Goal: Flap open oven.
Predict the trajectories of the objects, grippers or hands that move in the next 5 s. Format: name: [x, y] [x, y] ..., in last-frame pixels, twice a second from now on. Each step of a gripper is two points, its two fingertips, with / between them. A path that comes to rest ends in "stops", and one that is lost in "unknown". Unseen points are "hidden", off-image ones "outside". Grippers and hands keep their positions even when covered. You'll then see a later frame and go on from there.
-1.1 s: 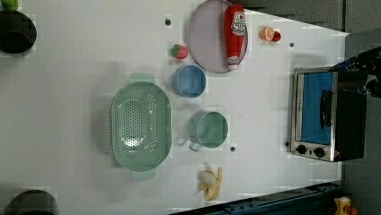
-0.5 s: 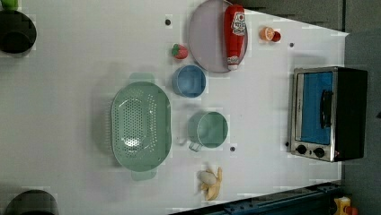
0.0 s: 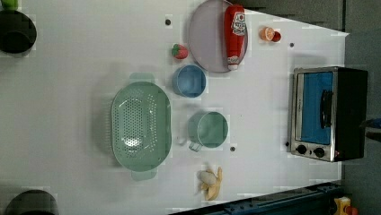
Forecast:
blue toaster oven door with black handle: [316, 108] [316, 108] [316, 108] [316, 108] [316, 108] [316, 108] [316, 108] [315, 108] [308, 108] [295, 107] [286, 107]
robot gripper: [360, 124]/[366, 136] [362, 120]/[366, 127] [362, 116]/[364, 119] [354, 112]/[355, 115] [339, 111]/[340, 114] [330, 110]/[331, 113] [327, 108]/[328, 111] [323, 107]/[324, 110] [310, 105]/[310, 108] [286, 106]/[286, 110] [271, 106]/[271, 110]

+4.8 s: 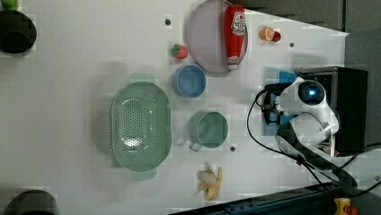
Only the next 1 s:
robot gripper: [271, 107]/[272, 110] [269, 105]/[270, 108] [271, 99]/[272, 102]

